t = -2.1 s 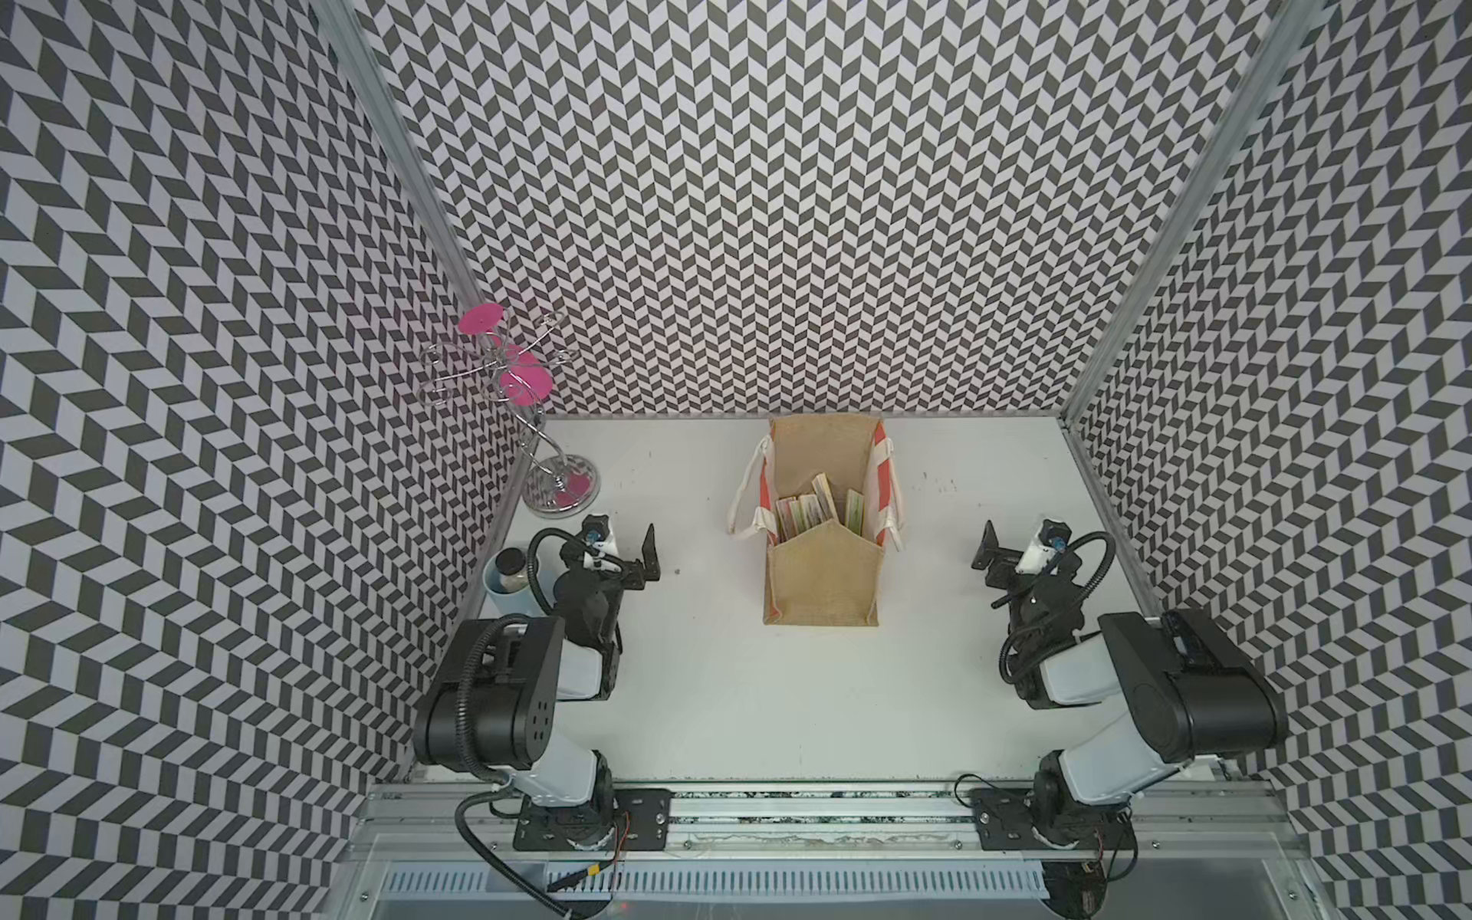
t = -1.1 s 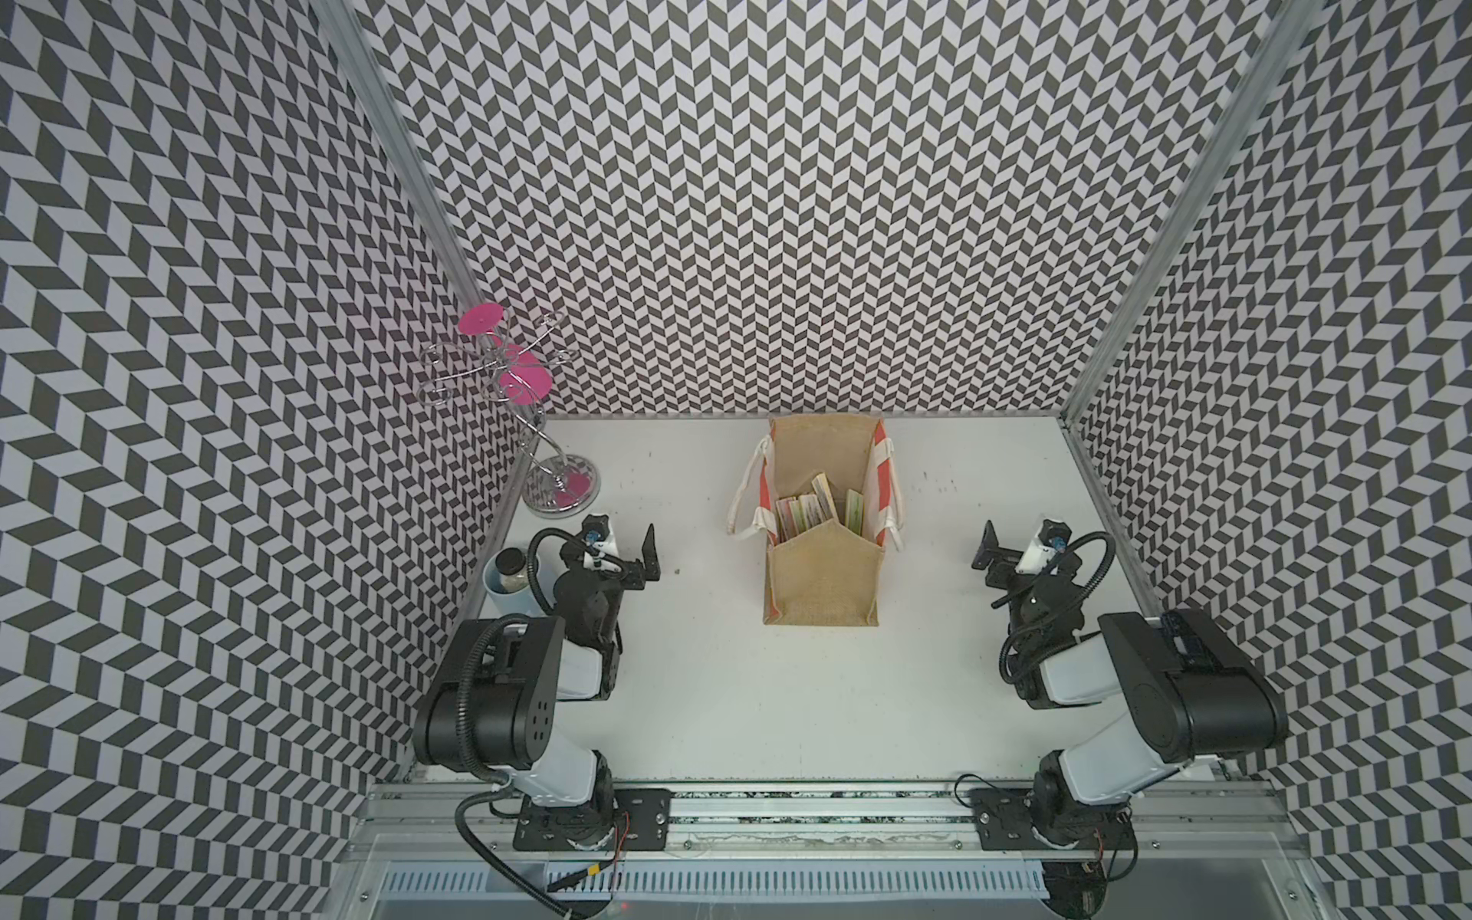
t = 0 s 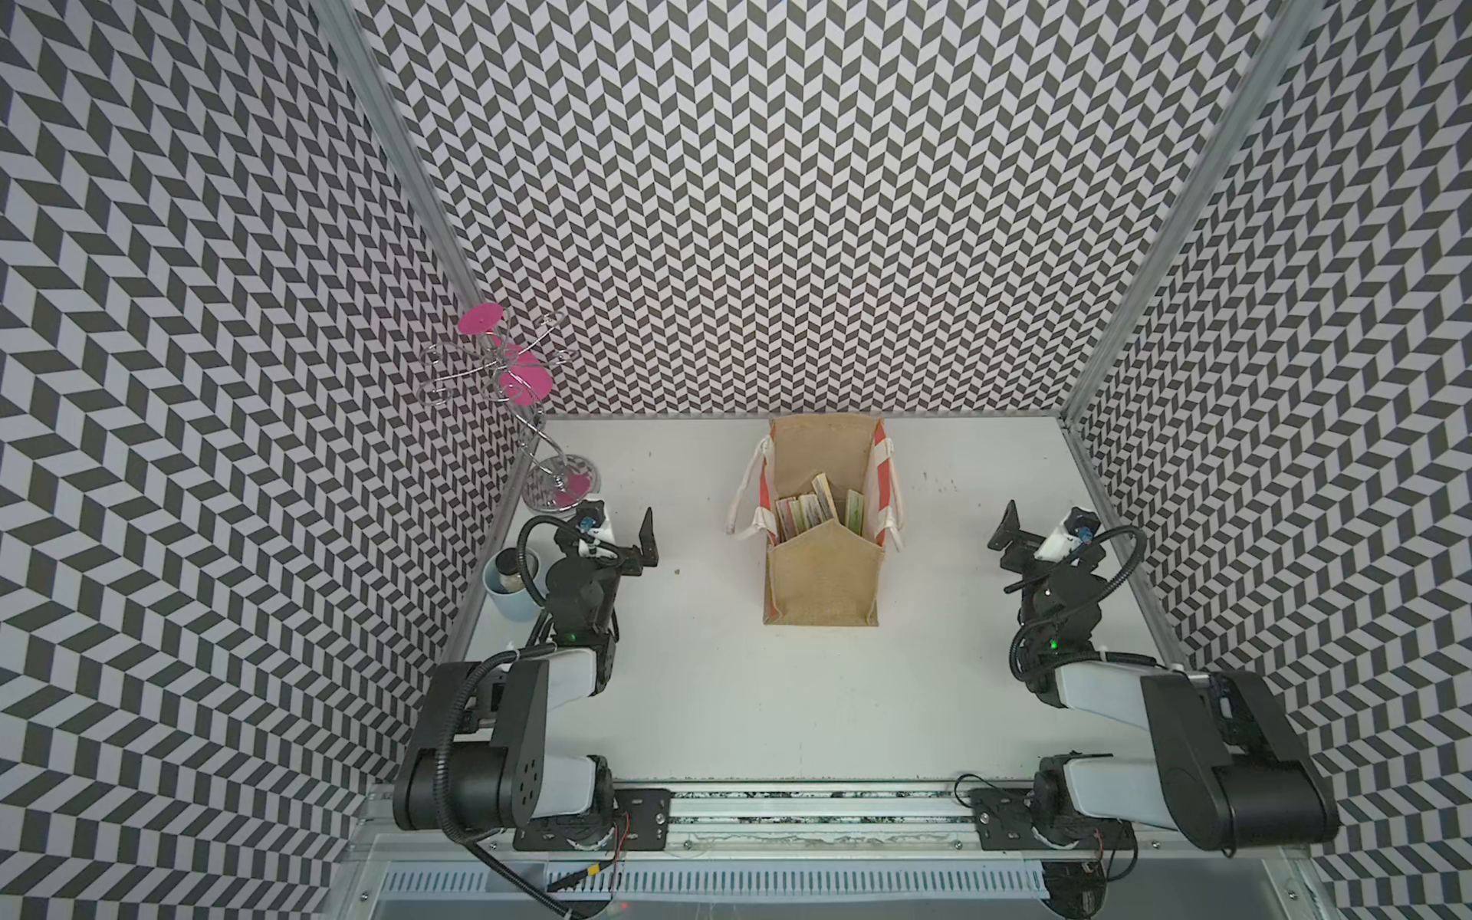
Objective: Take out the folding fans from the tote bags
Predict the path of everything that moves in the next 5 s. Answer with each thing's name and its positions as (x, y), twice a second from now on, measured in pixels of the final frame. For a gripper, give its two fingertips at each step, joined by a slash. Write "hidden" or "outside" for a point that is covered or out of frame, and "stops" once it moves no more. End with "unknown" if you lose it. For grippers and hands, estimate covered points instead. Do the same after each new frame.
red and burlap tote bag: (821, 520) (821, 520) (821, 520) (822, 518) (823, 516) (813, 484) (797, 453) (777, 451) (788, 450) (805, 471) (817, 488)
green folding fan with tassel: (853, 515) (853, 515) (853, 515) (854, 514) (855, 513) (838, 490) (816, 468) (795, 469) (799, 469) (811, 498) (816, 521)
left gripper: (584, 506)/(649, 506) (612, 402)/(681, 412) (768, 405)/(800, 407) (770, 429)/(792, 431) (772, 453)/(784, 455) (765, 434)/(774, 437) (755, 405)/(764, 410) (752, 390)/(761, 394) (769, 398)/(778, 402) (804, 410)/(813, 415) (830, 419)/(839, 423)
right gripper: (1012, 499)/(1074, 506) (1040, 465)/(1109, 474) (1026, 458)/(1097, 462) (993, 457)/(1054, 461) (961, 456)/(1011, 460) (930, 469)/(953, 458) (906, 483)/(903, 456) (907, 485)/(902, 458) (910, 488)/(902, 458) (912, 500)/(899, 464) (895, 518)/(878, 483)

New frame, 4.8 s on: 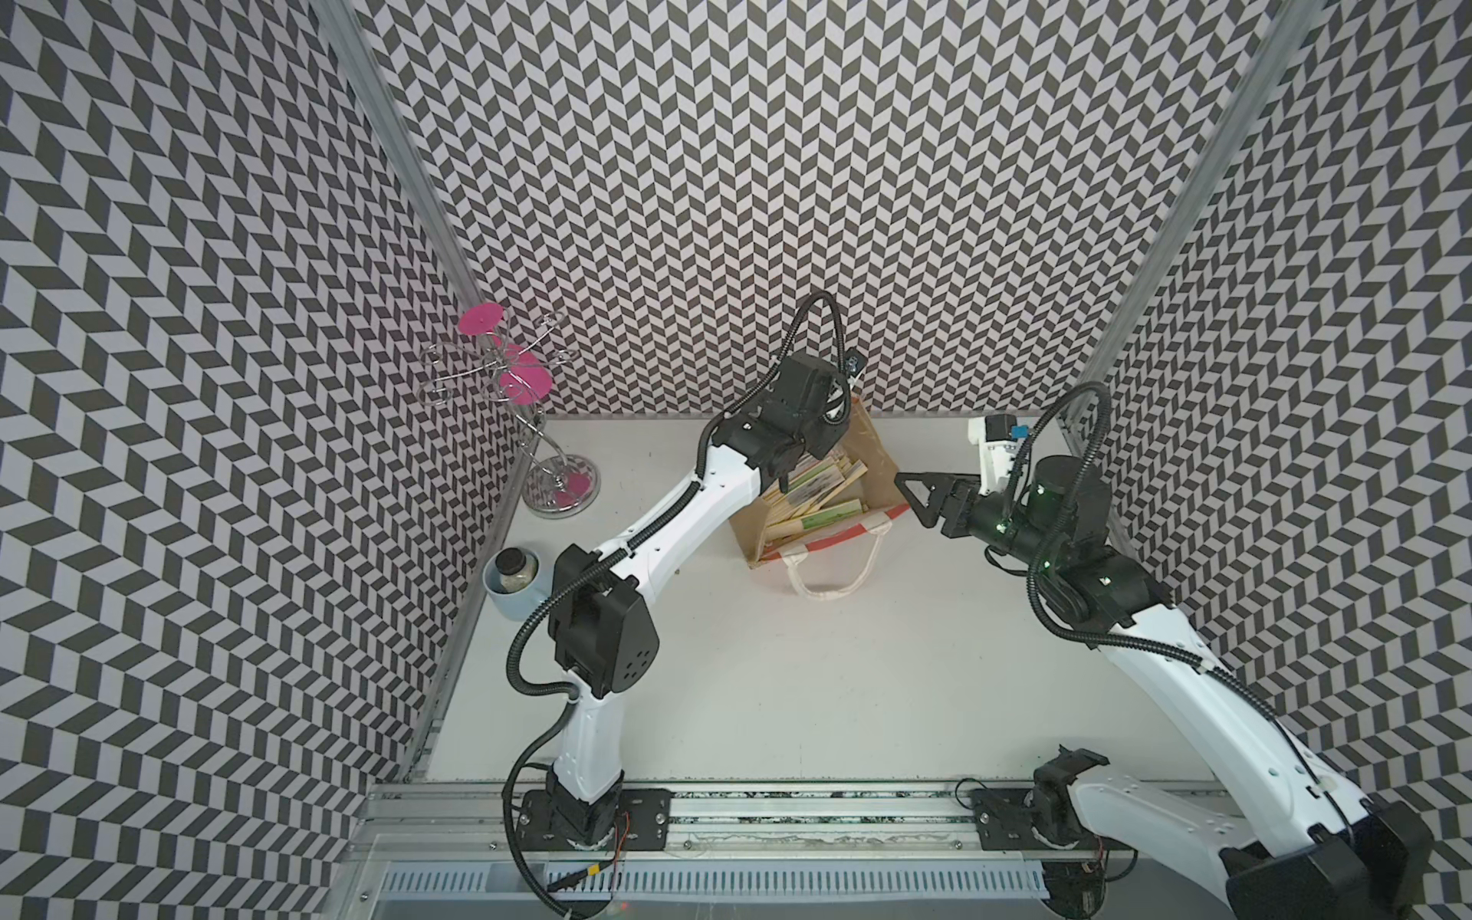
left gripper: (830, 419)/(839, 423) (828, 419)/(838, 423) (837, 432)/(846, 436) (849, 449)/(858, 453) (839, 446)/(848, 450) (826, 447)/(836, 452) (814, 436)/(823, 440) (834, 456)/(843, 461) (837, 467)/(846, 472) stops
right gripper: (911, 511)/(895, 474) (871, 530)/(852, 497) (858, 526)/(848, 501) (853, 517)/(853, 501) (852, 517)/(852, 501) (851, 517)/(851, 501) (851, 517)/(849, 501) (855, 525)/(858, 507) (861, 530)/(865, 512) stops

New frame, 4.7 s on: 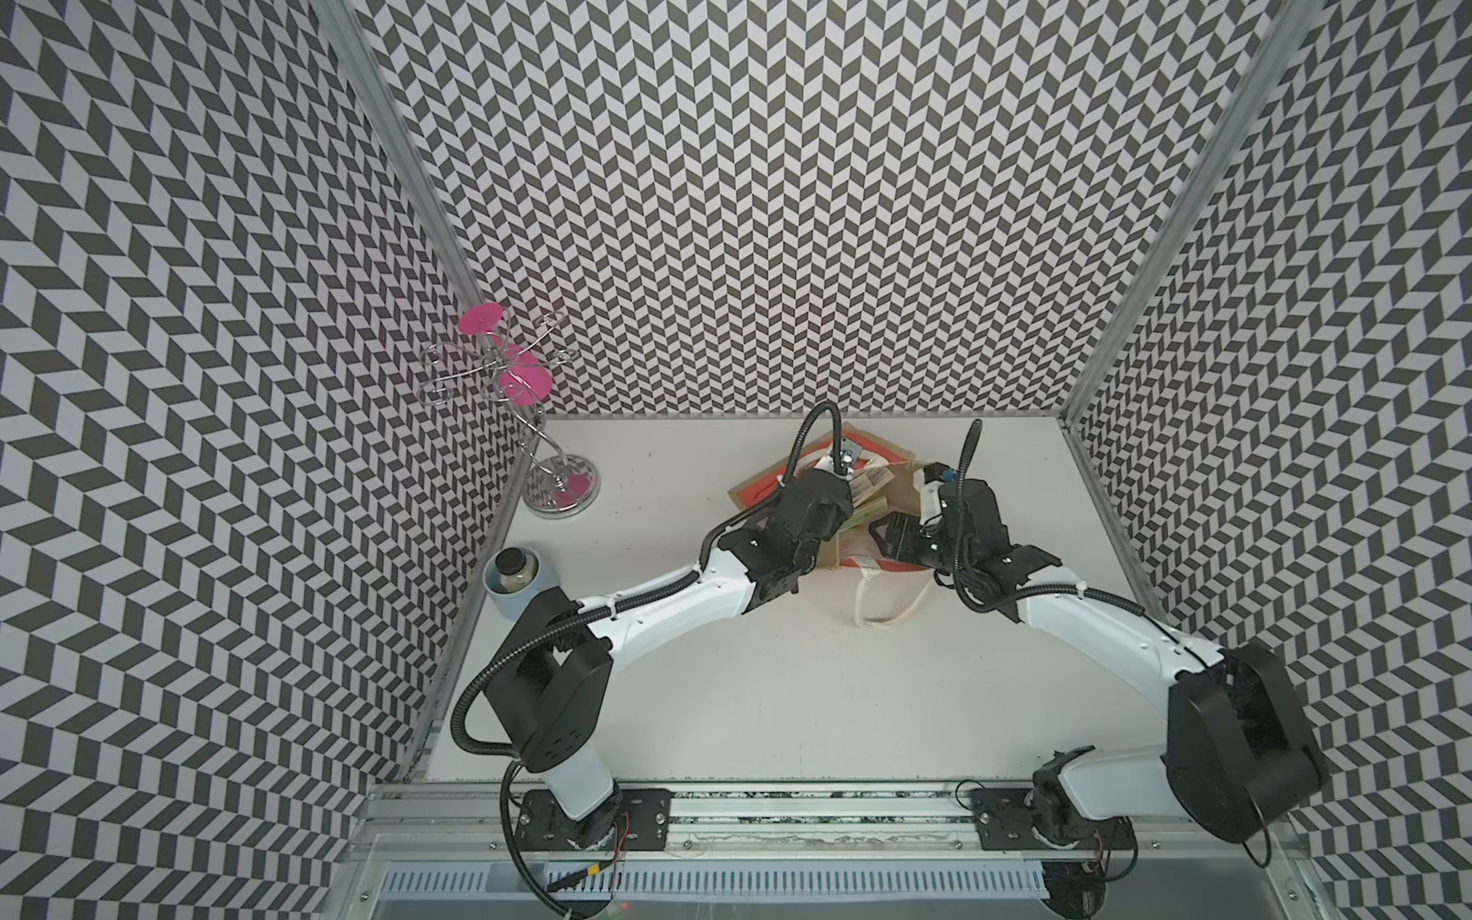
red and burlap tote bag: (839, 506) (838, 506) (838, 506) (842, 510) (851, 516) (860, 521) (872, 525) (869, 530) (846, 540) (827, 548) (823, 552)
left gripper: (833, 476)/(842, 481) (831, 476)/(840, 481) (829, 476)/(838, 481) (829, 492)/(839, 496) (831, 518)/(842, 523) (831, 520)/(842, 524) (828, 485)/(838, 490) (821, 480)/(831, 485) (811, 517)/(820, 523) (807, 549)/(815, 555) (826, 554)/(833, 561)
right gripper: (869, 536)/(874, 517) (861, 537)/(867, 518) (852, 538)/(861, 519) (854, 541)/(863, 522) (864, 545)/(871, 526) (865, 546)/(873, 527) (855, 541)/(863, 523) (844, 542)/(853, 523) (833, 550)/(840, 532) (824, 557)/(831, 539) (828, 561)/(833, 543)

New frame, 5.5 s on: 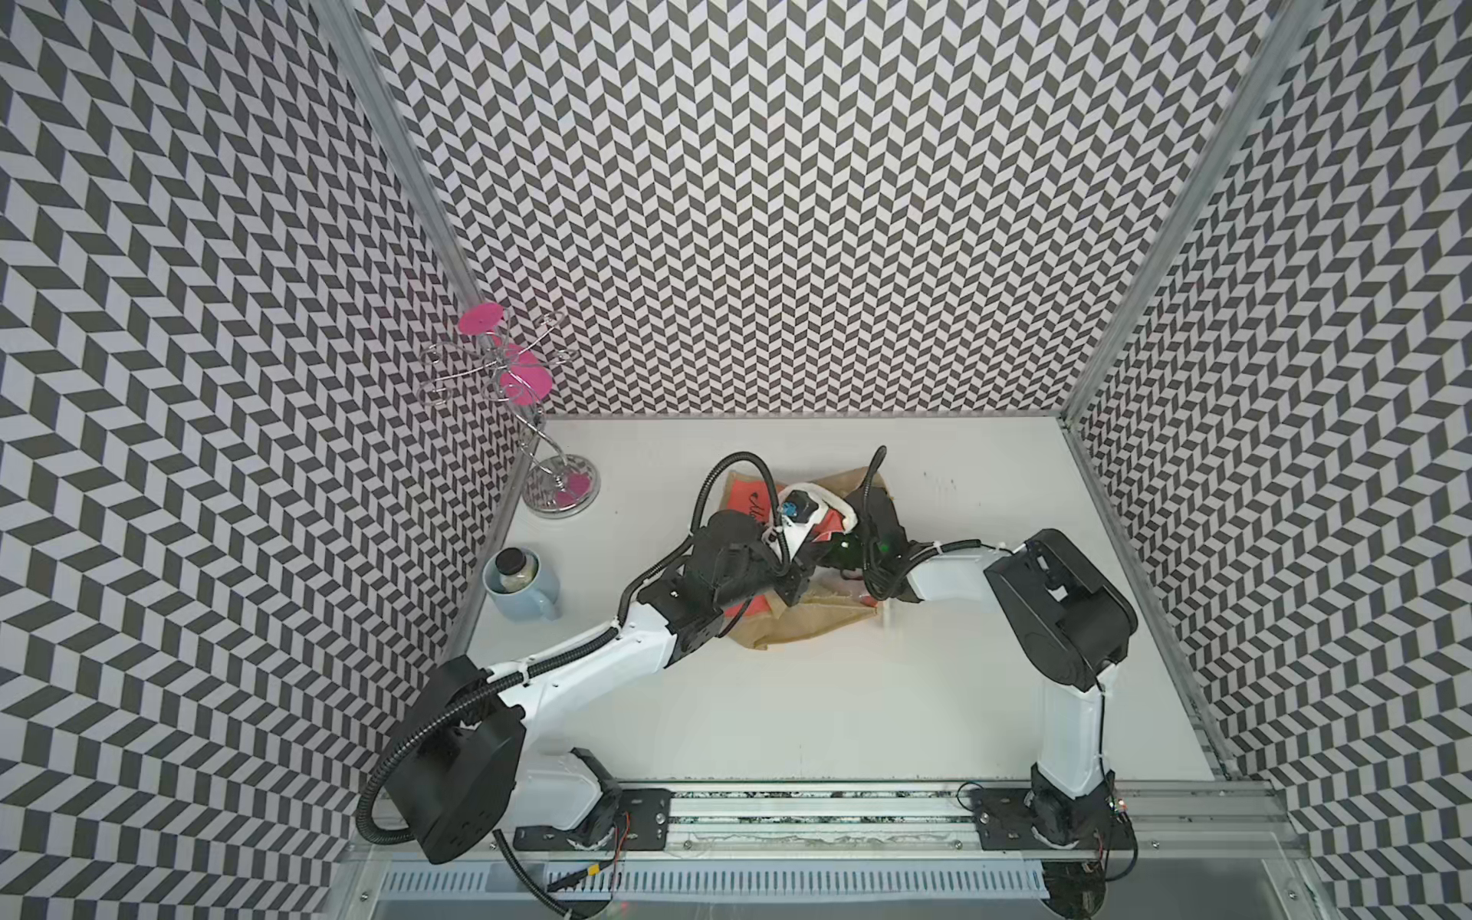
red and burlap tote bag: (810, 554) (831, 552) (845, 553) (848, 553) (845, 539) (848, 534) stops
left gripper: (814, 543)/(821, 550) (807, 533)/(813, 540) (806, 527)/(813, 534) (813, 521)/(820, 528) (829, 498)/(836, 505) (848, 503)/(855, 510) (867, 508)/(874, 515) (869, 510)/(876, 517) (865, 521)/(872, 527) stops
right gripper: (814, 559)/(817, 543) (820, 542)/(822, 526) (849, 522)/(849, 505) (864, 518)/(868, 500) (856, 547)/(867, 531) (867, 544)/(879, 528) (879, 540)/(890, 524) (838, 587)/(858, 573) (833, 568)/(851, 550) (844, 556)/(860, 538) (847, 553)/(862, 536)

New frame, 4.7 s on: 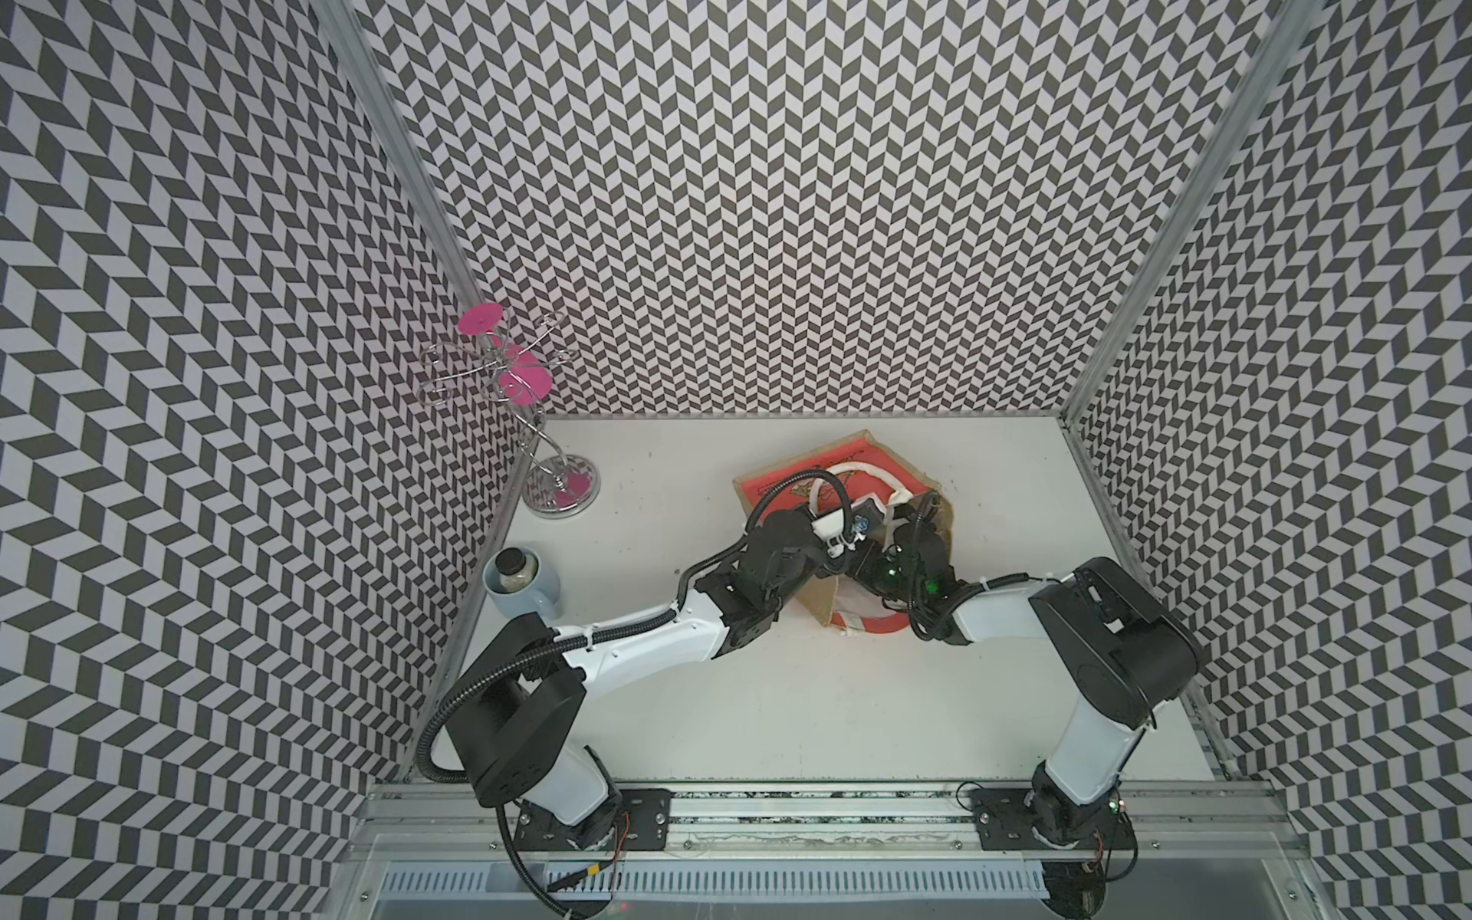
red and burlap tote bag: (844, 527) (847, 527) (852, 526) (856, 523) (866, 518) (879, 518) (841, 527) (796, 515) (762, 509) (748, 507) (749, 510)
green folding fan with tassel: hidden hidden hidden hidden (910, 519) (918, 509) (938, 500) (987, 477) (955, 486) (892, 489) (870, 494)
left gripper: (865, 524)/(872, 531) (866, 526)/(873, 533) (867, 526)/(874, 533) (866, 522)/(873, 529) (862, 513)/(869, 520) (859, 506)/(866, 513) (836, 496)/(843, 503) (794, 500)/(801, 506) (770, 513)/(777, 520) (760, 530)/(766, 537) (764, 543)/(771, 550)
right gripper: (846, 554)/(862, 536) (848, 553)/(862, 536) (853, 549)/(864, 536) (860, 542)/(869, 533) (874, 530)/(882, 522) (893, 526)/(901, 517) (914, 513)/(923, 505) (970, 483)/(979, 474) (939, 494)/(948, 484) (878, 500)/(886, 490) (868, 508)/(877, 495)

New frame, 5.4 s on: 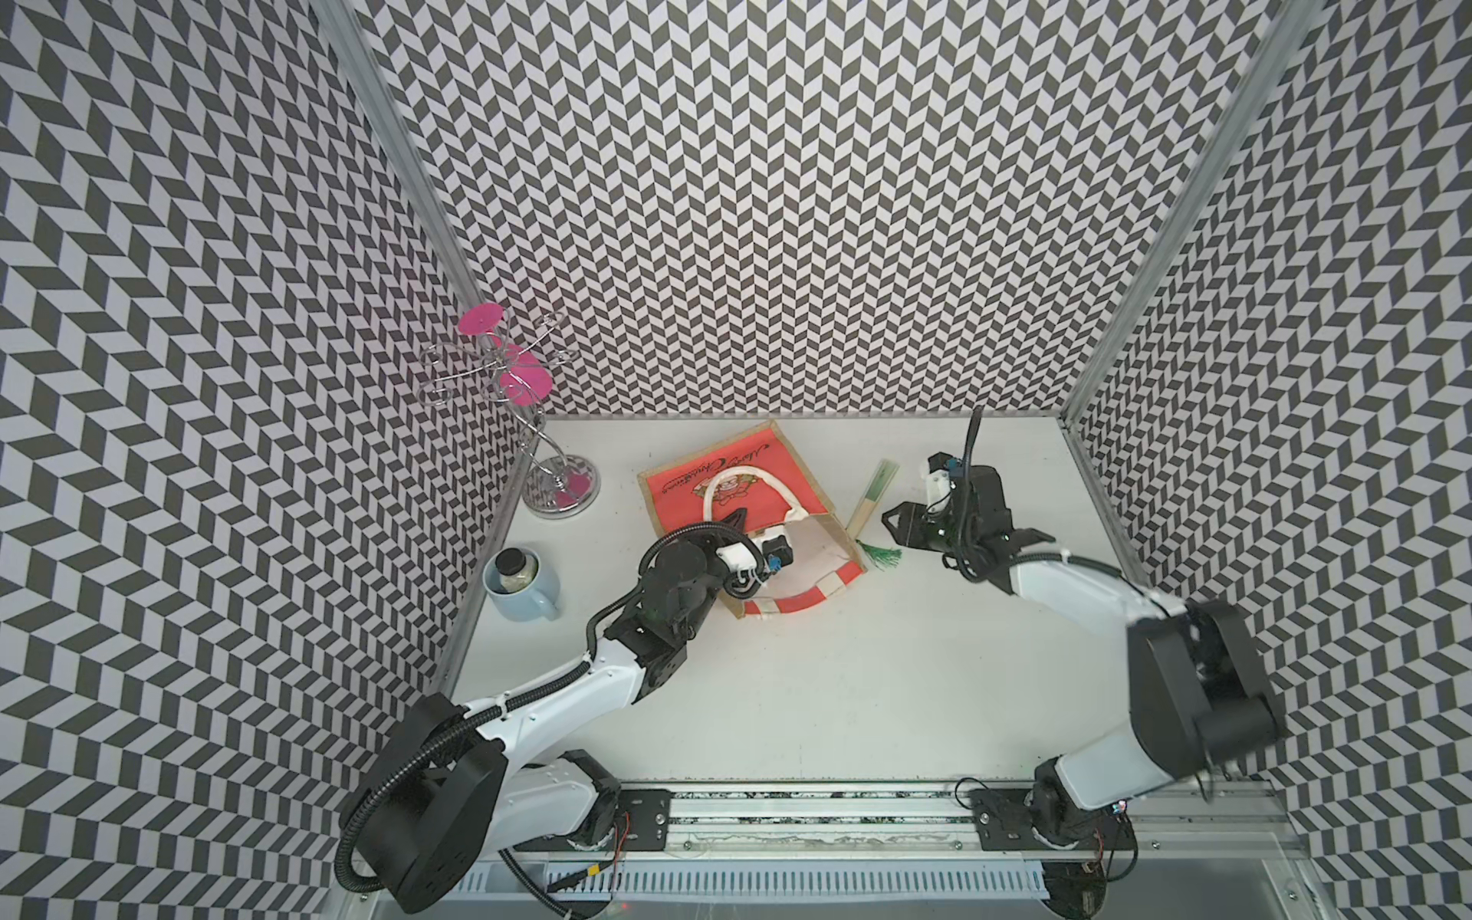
left gripper: (773, 550)/(780, 557) (775, 531)/(782, 538) (776, 521)/(783, 528) (775, 517)/(782, 524) (771, 520)/(778, 527) (772, 510)/(779, 517) stops
right gripper: (881, 522)/(892, 504) (819, 586)/(839, 573) (770, 575)/(791, 562) (748, 562)/(768, 547) (744, 555)/(762, 539) (747, 552)/(764, 536) (750, 549)/(766, 532) (752, 545)/(768, 529) stops

